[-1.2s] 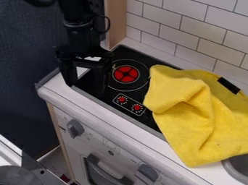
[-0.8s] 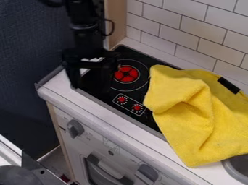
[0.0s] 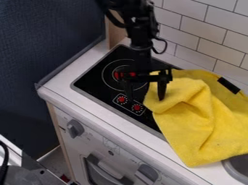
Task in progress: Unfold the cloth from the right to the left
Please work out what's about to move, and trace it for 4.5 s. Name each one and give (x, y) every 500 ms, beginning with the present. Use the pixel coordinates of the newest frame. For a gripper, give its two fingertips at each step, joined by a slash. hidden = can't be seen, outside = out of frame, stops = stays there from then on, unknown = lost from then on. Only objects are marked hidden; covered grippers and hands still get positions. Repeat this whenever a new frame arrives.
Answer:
yellow cloth: (200, 113) (200, 113) (198, 113) (192, 109) (176, 101) (160, 95) (155, 95) (153, 96) stops
black robot gripper: (130, 100)/(161, 100) (138, 108)/(164, 107) (144, 108)/(154, 107) (136, 85)/(142, 86) (100, 63)/(107, 65) (88, 56)/(94, 58) (82, 60)/(91, 62) (61, 63)/(84, 66) (76, 65)/(105, 68) (103, 68)/(133, 69)

